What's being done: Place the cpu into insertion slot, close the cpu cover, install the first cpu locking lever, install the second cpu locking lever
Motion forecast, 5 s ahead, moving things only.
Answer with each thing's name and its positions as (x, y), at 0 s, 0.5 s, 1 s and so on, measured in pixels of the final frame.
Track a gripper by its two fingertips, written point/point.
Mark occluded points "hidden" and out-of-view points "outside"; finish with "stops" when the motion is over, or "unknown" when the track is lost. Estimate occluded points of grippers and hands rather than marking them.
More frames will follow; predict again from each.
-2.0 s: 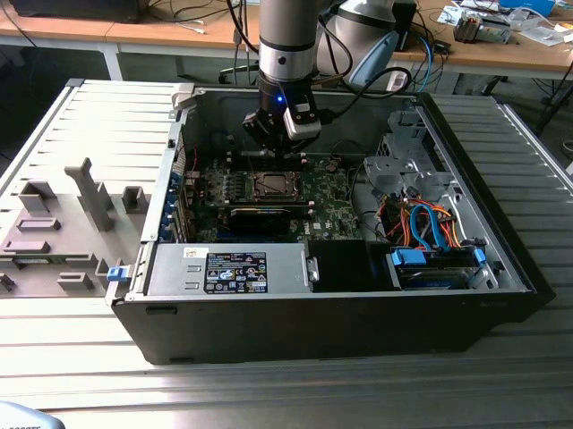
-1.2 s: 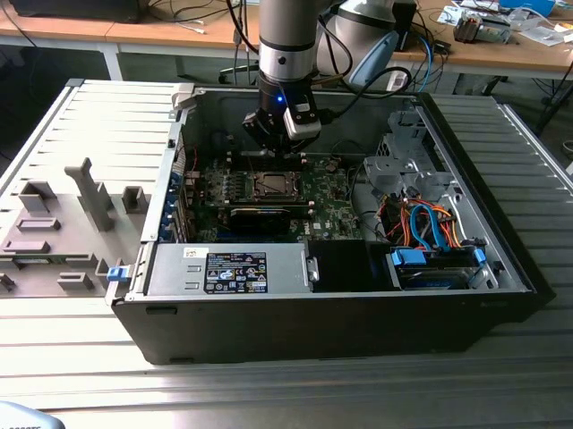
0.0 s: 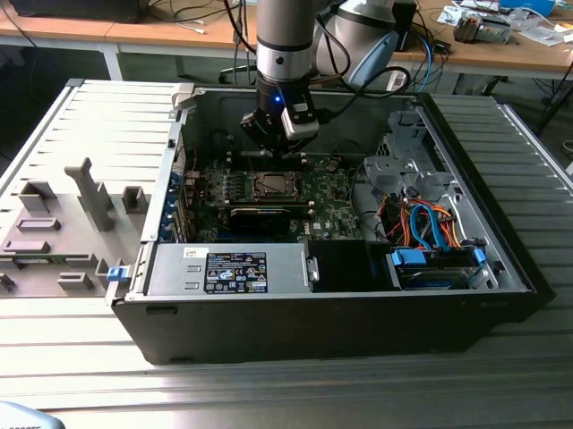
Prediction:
gripper: (277, 169)/(277, 169) (275, 169)/(275, 169) (273, 169)/(273, 169) (272, 169)/(271, 169) (271, 169)/(270, 169) (270, 169)/(269, 169) stops

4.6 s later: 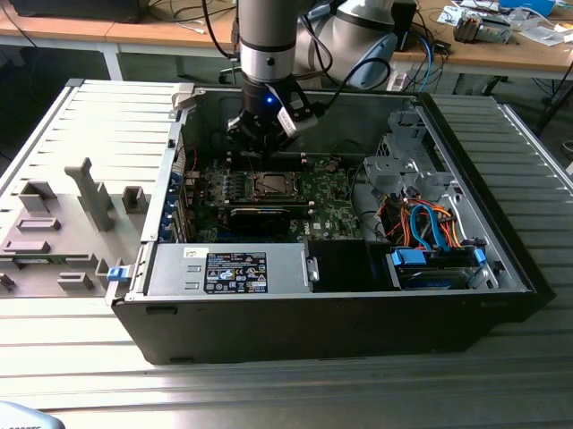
gripper: (266, 169)/(265, 169) (265, 169)/(265, 169) (265, 169)/(265, 170) (265, 170)/(265, 170) (265, 169)/(265, 169) (259, 169)/(259, 169) (253, 169)/(252, 169) (251, 169)/(250, 169) (249, 169)/(248, 169) stops

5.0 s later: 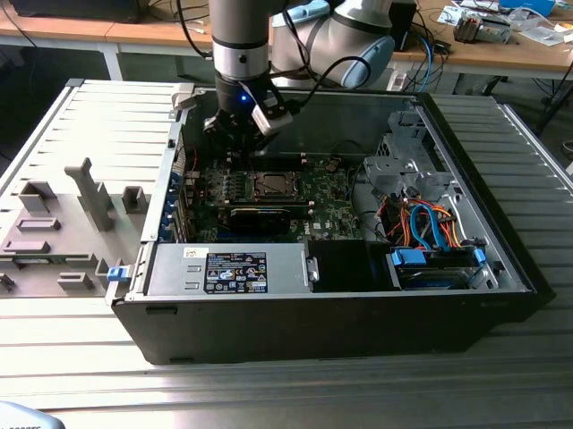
gripper: (246, 169)/(245, 169) (245, 169)/(244, 169) (243, 169)/(243, 169) (242, 169)/(242, 169) (241, 169)/(241, 169) (240, 169)/(240, 169) (239, 169)/(239, 169) (239, 166)/(239, 166) (238, 164)/(237, 164) (237, 160)/(236, 161) (237, 157)/(236, 157)

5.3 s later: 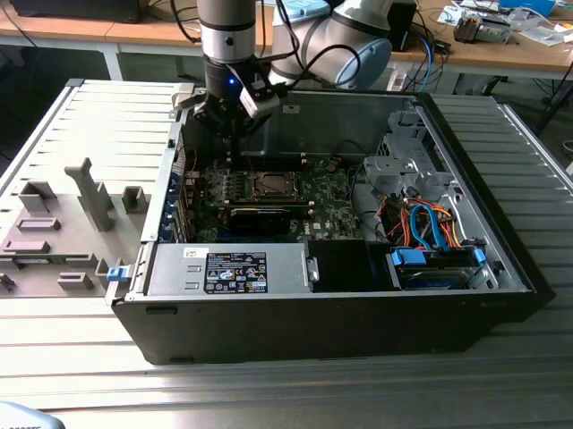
metal CPU locking lever: (250, 163) (250, 163) (250, 163) (250, 163) (250, 163) (251, 162) (252, 162) (253, 161) (254, 161) (257, 161) (268, 162)
gripper: (237, 155)/(236, 155) (237, 153)/(236, 153) (237, 153)/(236, 153) (239, 153)/(238, 153) (241, 153)/(241, 153) (245, 153)/(244, 153) (246, 153)/(246, 153) (249, 153)/(249, 153) (251, 153)/(251, 153) stops

